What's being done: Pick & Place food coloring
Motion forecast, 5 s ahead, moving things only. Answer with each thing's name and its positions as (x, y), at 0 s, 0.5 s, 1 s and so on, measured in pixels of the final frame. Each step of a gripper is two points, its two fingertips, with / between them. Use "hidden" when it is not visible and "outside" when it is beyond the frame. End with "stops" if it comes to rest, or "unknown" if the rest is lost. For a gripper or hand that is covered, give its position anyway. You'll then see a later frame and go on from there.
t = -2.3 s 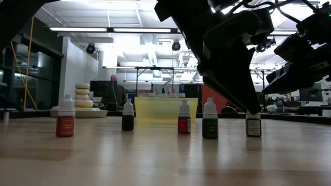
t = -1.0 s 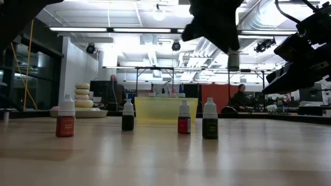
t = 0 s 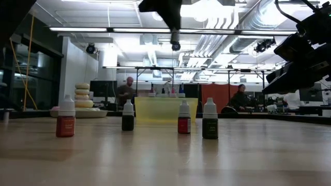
food coloring bottle with pale yellow-green label: (175, 35) (161, 44) (159, 63) (170, 78) (178, 85) hidden hidden hidden hidden hidden hidden
left gripper: (173, 32)/(178, 30) (159, 41)/(163, 40) (156, 60)/(161, 58) (167, 76)/(171, 74) (177, 88)/(180, 87) (178, 100)/(182, 98) (177, 101)/(181, 99) (175, 104)/(179, 103) (174, 106)/(182, 104) (174, 107)/(184, 105) (178, 86)/(186, 84)

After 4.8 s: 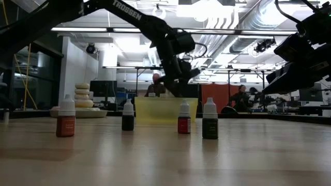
left gripper: (176, 98)/(186, 96) (179, 68)/(187, 66) (179, 37)/(186, 35) (178, 21)/(183, 15) (180, 19)/(184, 12) (192, 38)/(196, 35) (202, 61)/(209, 59) (201, 74)/(214, 76) (200, 89)/(219, 92) (200, 111)/(219, 108) (201, 123)/(217, 118)

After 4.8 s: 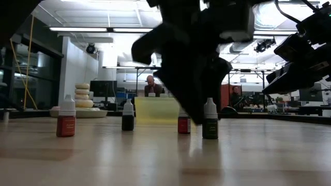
dark green food coloring bottle: (210, 119) (210, 119) (210, 119) (211, 115) (211, 97) (199, 54) (179, 19) (164, 21) (163, 42) (176, 66) (180, 83)
left gripper: (199, 124)/(217, 118) (205, 121)/(217, 117) (209, 119)/(216, 117) (211, 115)/(215, 113) (213, 97)/(217, 95) (199, 54)/(204, 52) (177, 17)/(183, 15) (161, 19)/(167, 18) (161, 41)/(165, 41) (175, 66)/(178, 65) (179, 84)/(183, 82)

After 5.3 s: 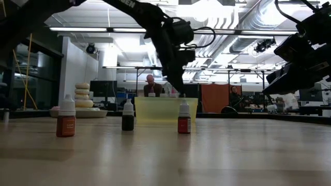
left gripper: (181, 93)/(185, 91) (182, 99)/(186, 98) (183, 98)/(187, 96) (184, 97)/(188, 95) (182, 103)/(185, 102) (183, 108)/(187, 106) (183, 108)/(188, 107) (185, 104)/(192, 102) (184, 73)/(189, 71) (179, 47)/(183, 45) (174, 36)/(177, 34)

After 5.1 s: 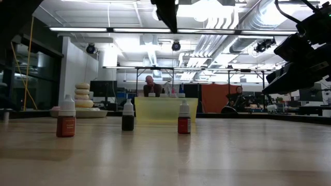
left gripper: (173, 34)/(176, 32) (165, 24)/(168, 22) (115, 29)/(118, 27) (71, 40)/(74, 38) (22, 63)/(28, 59) (5, 62)/(16, 58) outside outside outside outside outside

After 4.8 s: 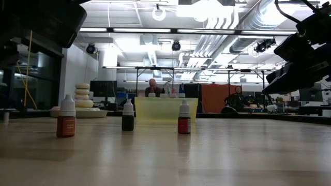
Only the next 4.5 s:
black food coloring bottle: hidden hidden hidden hidden hidden (91, 16) (100, 44) (130, 72) (141, 81) (153, 90)
left gripper: outside outside outside outside outside (87, 14)/(93, 12) (97, 42)/(102, 40) (127, 69)/(131, 68) (139, 79)/(143, 78) (151, 89)/(155, 89)

